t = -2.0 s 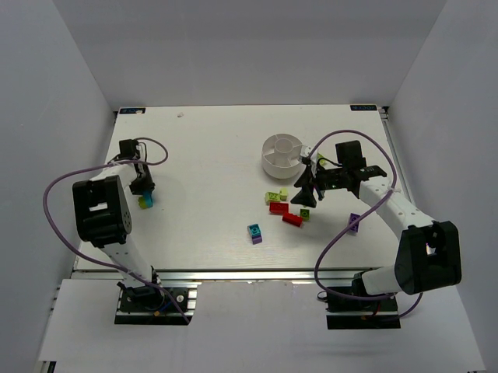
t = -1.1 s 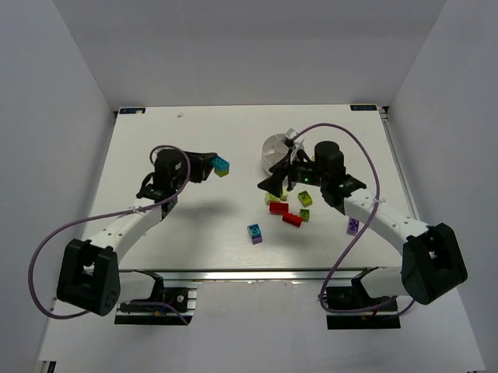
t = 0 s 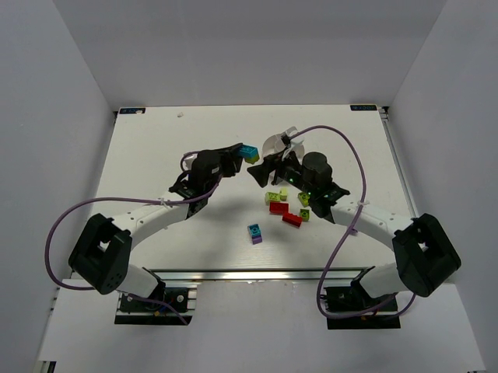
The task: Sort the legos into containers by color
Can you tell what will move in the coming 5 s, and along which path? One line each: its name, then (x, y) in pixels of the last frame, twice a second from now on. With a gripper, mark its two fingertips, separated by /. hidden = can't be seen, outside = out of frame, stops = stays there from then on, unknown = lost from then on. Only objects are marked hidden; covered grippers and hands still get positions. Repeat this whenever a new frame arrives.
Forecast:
teal lego brick: (248, 151) (250, 150) (250, 149) (254, 154) (244, 145) (231, 160) (225, 163) (228, 164) (239, 156) (250, 148) (260, 141)
lime green lego brick: (251, 158) (253, 156) (254, 155) (259, 160) (275, 173) (311, 156) (307, 157) (300, 156) (297, 158) (294, 161) (293, 161)
robot's left gripper: (243, 151)/(241, 144) (244, 151)/(243, 144) (244, 149)/(243, 143) (248, 152)/(246, 145) (238, 143)/(235, 137) (222, 157)/(224, 152) (218, 157)/(222, 152) (220, 158)/(224, 154) (222, 158)/(226, 154) (226, 153)/(230, 150) (251, 136)/(257, 134)
robot's right gripper: (248, 168)/(263, 158) (247, 163)/(260, 155) (248, 160)/(255, 155) (253, 165)/(259, 159) (269, 180)/(275, 173) (312, 158)/(316, 151) (305, 161)/(308, 154) (298, 161)/(301, 154) (295, 156)/(298, 149) (295, 158)/(300, 148) (300, 153)/(302, 151)

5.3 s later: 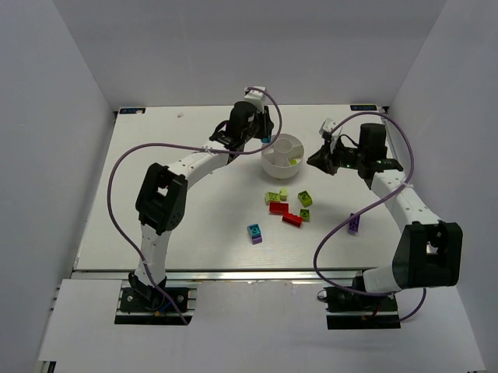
teal lego brick: (266, 137) (267, 139) (268, 141) (269, 146) stops
lime green lego brick: (305, 198) (305, 198) (305, 198) (305, 198) (305, 198) (305, 198) (305, 199) (306, 199) (305, 197) (306, 181) (300, 163)
robot's left gripper: (267, 124)/(273, 125) (269, 125)/(275, 126) (269, 127)/(275, 129) (267, 129)/(280, 132) (246, 121)/(249, 121) (210, 178)/(226, 174) (204, 177)/(221, 172) stops
robot's right gripper: (307, 161)/(308, 159) (307, 160)/(310, 156) (307, 162)/(311, 155) (304, 169)/(314, 151) (308, 183)/(309, 181) (299, 199)/(313, 187) (297, 195)/(310, 187) (298, 195)/(308, 190) (299, 195)/(305, 191) (302, 171)/(308, 165) (294, 153)/(300, 148)

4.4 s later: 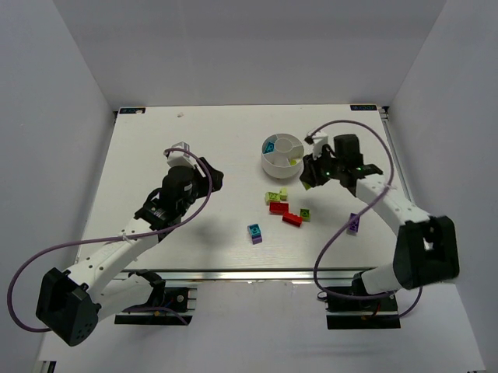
lime green lego brick: (307, 183) (301, 165) (295, 151) (294, 152) (296, 156) stops
small lime green square lego: (305, 214) (305, 214) (305, 214) (305, 214) (305, 214) (305, 214) (305, 214) (305, 213) (303, 197) (299, 168) (294, 150)
robot's right gripper: (300, 178)/(306, 174) (294, 157)/(300, 153) (292, 149)/(298, 145) (291, 151)/(298, 146) (293, 156)/(307, 142) (310, 194)/(310, 179) (310, 221)/(308, 202) (304, 219)/(303, 206) (304, 212)/(304, 204) (296, 163)/(300, 157) (292, 153)/(297, 148)

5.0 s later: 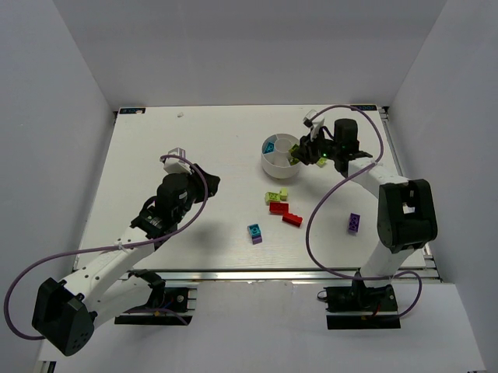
small lime green square lego: (294, 150) (294, 153) (293, 157) stops
pale green lego brick: (319, 160) (319, 160) (319, 160) (319, 160) hidden hidden (318, 157) (313, 142) (303, 127) (296, 130) (290, 135)
robot's left gripper: (208, 180)/(218, 177) (209, 180)/(218, 177) (209, 181)/(219, 178) (207, 181)/(225, 175) (209, 182)/(227, 176) (209, 182)/(227, 176) (211, 183)/(229, 177) stops
robot's right gripper: (292, 153)/(297, 148) (292, 154)/(298, 148) (293, 155)/(301, 147) (308, 145)/(323, 132) (313, 154)/(325, 145) (314, 162)/(324, 154) (316, 162)/(321, 157) (309, 137)/(315, 134) (296, 130)/(302, 129) (291, 134)/(296, 133) (289, 137)/(296, 136)

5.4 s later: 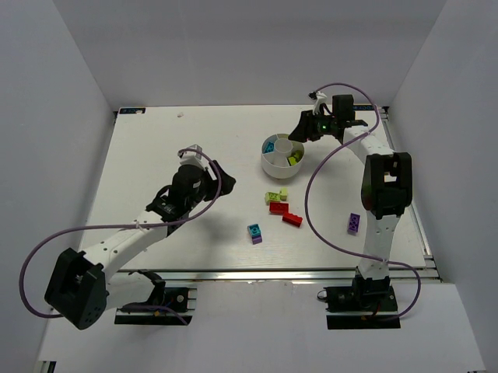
small pale green lego: (283, 194) (283, 194) (283, 194) (283, 194) (283, 194) (283, 193) (285, 188) (294, 168) (295, 149) (295, 141) (294, 142)
robot's left gripper: (216, 184)/(234, 179) (245, 180)/(261, 180) (250, 191)/(263, 197) (250, 194)/(260, 202) (232, 193)/(245, 198) (227, 193)/(240, 196) (227, 192)/(241, 194) (230, 191)/(244, 192) (232, 192)/(245, 193) (232, 191)/(245, 192) (236, 194)/(250, 195)
robot's right gripper: (289, 138)/(296, 135) (305, 147)/(314, 131) (307, 189)/(307, 176) (297, 204)/(295, 189) (289, 198)/(288, 185) (283, 201)/(282, 188) (283, 196)/(283, 188) (299, 166)/(302, 158) (296, 141)/(301, 137) stops

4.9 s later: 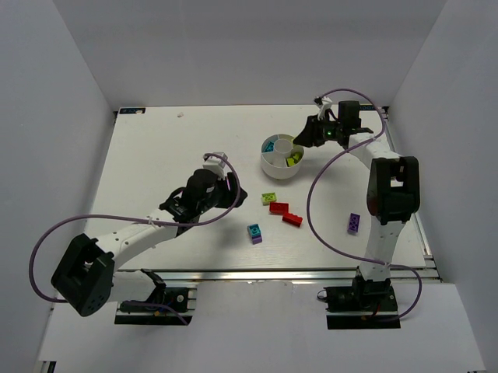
pale green lego brick: (269, 198) (269, 198) (269, 198) (269, 198) (269, 198) (271, 197) (272, 179) (275, 183) (273, 182) (271, 179) (271, 178)
robot's left gripper: (233, 192)/(246, 193) (243, 189)/(257, 192) (250, 194)/(260, 201) (253, 199)/(259, 210) (263, 193)/(267, 205) (264, 196)/(268, 203) (266, 174)/(272, 181) (270, 183)/(276, 190) (268, 182)/(274, 188) (267, 175)/(273, 182) (266, 174)/(274, 181)
robot's right gripper: (294, 141)/(299, 139) (292, 142)/(301, 139) (306, 155)/(315, 137) (304, 179)/(307, 157) (304, 184)/(307, 161) (305, 187)/(306, 171) (286, 178)/(290, 174) (276, 164)/(282, 169) (272, 169)/(277, 173) (271, 171)/(276, 175) (271, 171)/(272, 172)

